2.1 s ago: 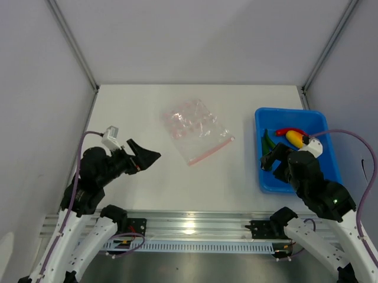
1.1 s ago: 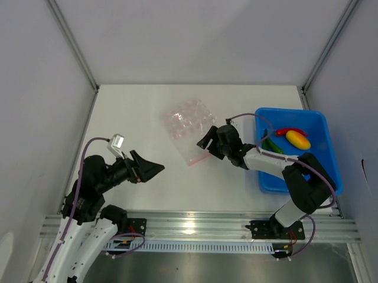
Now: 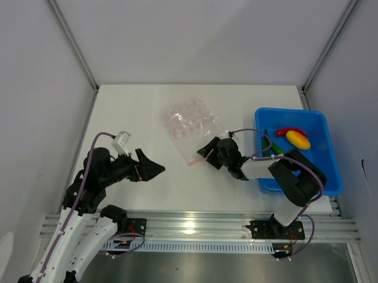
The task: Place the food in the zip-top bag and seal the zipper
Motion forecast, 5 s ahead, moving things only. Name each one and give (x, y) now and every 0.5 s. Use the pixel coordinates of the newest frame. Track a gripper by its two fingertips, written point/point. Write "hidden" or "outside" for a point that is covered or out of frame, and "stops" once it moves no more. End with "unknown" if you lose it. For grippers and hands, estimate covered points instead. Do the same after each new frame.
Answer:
clear zip-top bag with pink dots: (196, 130) (195, 129) (187, 126) (189, 135) (189, 144) (187, 147) (189, 145) (190, 145) (190, 146) (191, 148) (190, 151)
robot's left gripper: (151, 167)/(164, 167) (152, 168)/(166, 168) (157, 166)/(169, 168) (164, 162)/(178, 166) (170, 156)/(184, 160) (176, 155)/(190, 159) (179, 157)/(193, 162) (186, 159)/(186, 159) (187, 157)/(187, 157) (189, 157)/(189, 157) (191, 161)/(191, 161)
robot's right gripper: (199, 151)/(207, 158) (202, 145)/(205, 148) (196, 140)/(196, 140) (195, 141)/(195, 141) (193, 153)/(193, 153) (193, 154)/(193, 154) (192, 153)/(192, 153) (192, 151)/(203, 158) (218, 161)/(229, 166) (212, 161)/(222, 167) (213, 160)/(216, 162)

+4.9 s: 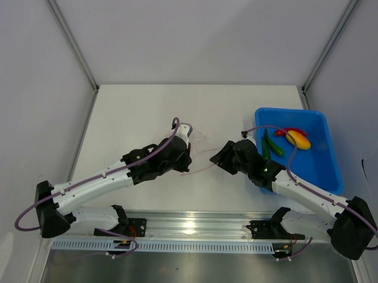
clear zip-top bag with pink dots: (190, 150) (191, 153) (187, 165) (184, 161) (180, 160) (178, 156) (179, 158) (181, 160) (183, 161) stops
robot's left gripper: (191, 161)/(191, 161) (192, 162)/(193, 162) (190, 160)/(197, 162) (182, 154)/(182, 154) (182, 154)/(182, 154) (185, 148)/(185, 148) (189, 151)/(189, 151) (194, 153)/(194, 153) (196, 153)/(196, 153) (198, 155)/(198, 155) (199, 155)/(199, 155)
robot's right gripper: (211, 159)/(218, 163) (212, 159)/(212, 159) (205, 162)/(205, 162) (219, 158)/(219, 158) (214, 155)/(219, 155) (228, 139)/(248, 142) (273, 131)/(288, 144) (262, 142)/(276, 152) (259, 146)/(270, 153) (259, 147)/(267, 152) (264, 140)/(271, 145)

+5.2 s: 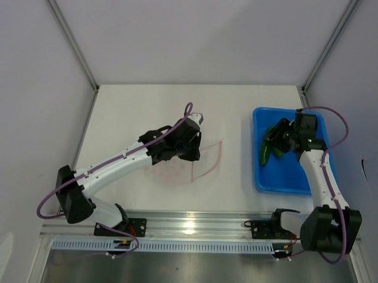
clear zip-top bag with pink dots: (184, 162) (184, 161) (184, 161) (190, 161) (192, 166) (191, 175) (190, 172) (186, 167) (184, 169) stops
dark green cucumber: (266, 146) (235, 152) (215, 169) (212, 162) (210, 162) (203, 170) (174, 176) (162, 174) (159, 173) stops
robot's left gripper: (199, 155)/(199, 155) (198, 154)/(198, 154) (196, 155)/(196, 155) (202, 155)/(202, 155) (208, 157)/(208, 157) (212, 155)/(212, 155) (210, 155)/(210, 155) (205, 156)/(205, 156) (205, 160)/(205, 160) stops
robot's right gripper: (264, 138)/(272, 143) (232, 141)/(238, 146) (212, 160)/(216, 165) (211, 151)/(214, 159) (211, 145)/(214, 154) (201, 150)/(209, 158) (208, 151)/(220, 158) (251, 126)/(263, 135) (287, 135)/(301, 149) (272, 137)/(287, 147) (267, 144)/(279, 150)

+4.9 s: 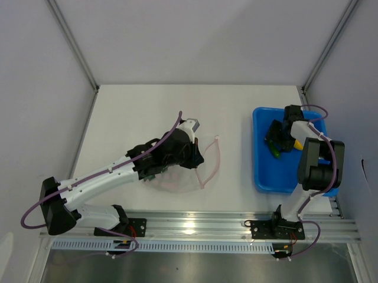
green chili pepper: (272, 146) (271, 145) (272, 136) (240, 151) (218, 174) (211, 172) (205, 169) (197, 170) (190, 168) stops
robot's right gripper: (266, 144)/(280, 151) (268, 147)/(273, 149) (270, 137)/(275, 140) (237, 150)/(240, 151) (214, 174)/(216, 175) (208, 163)/(210, 166) (206, 157)/(208, 160) (198, 164)/(209, 170) (217, 154)/(228, 158) (275, 133)/(288, 147) (289, 141)/(300, 158)

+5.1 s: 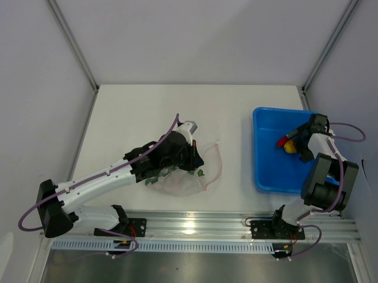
yellow mango: (296, 145) (295, 145) (280, 129) (247, 133) (226, 158) (213, 162) (207, 162) (207, 167) stops
robot's right gripper: (290, 141)/(300, 158) (290, 143)/(298, 156) (280, 129)/(290, 138) (236, 137)/(246, 141) (219, 167)/(225, 170) (210, 162)/(217, 168) (199, 162)/(207, 168) (201, 170)/(211, 174) (195, 169)/(211, 174) (204, 167)/(221, 171) (259, 142)/(275, 152)

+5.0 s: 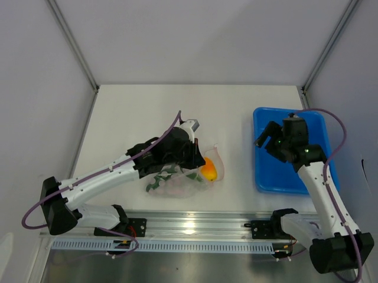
green chili pepper: (190, 173) (189, 174) (189, 175) (189, 175) (189, 175) (186, 172) (184, 175) (181, 179) (180, 182) (181, 184) (182, 184)
yellow mango: (208, 169) (207, 170) (207, 171) (207, 171) (207, 171) (204, 168) (201, 173) (191, 172) (190, 174) (191, 177) (193, 177)
red chili pepper: hidden hidden hidden (285, 135) (264, 128) (220, 173) (211, 181) (202, 174) (200, 172) (201, 174) (203, 173)
robot's left gripper: (205, 163)/(205, 163) (204, 163)/(204, 163) (204, 164)/(204, 164) (204, 164)/(204, 164) (204, 164)/(204, 164) (200, 160)/(200, 160) (198, 165)/(198, 165) stops
robot's right gripper: (255, 143)/(271, 152) (275, 148)/(287, 157) (277, 142)/(287, 150) (279, 143)/(284, 147) (258, 136)/(263, 138) (223, 185)/(225, 185) (216, 188)/(218, 190) (206, 178)/(208, 181) (200, 172)/(205, 176) (202, 167)/(210, 170) (220, 167)/(237, 169)

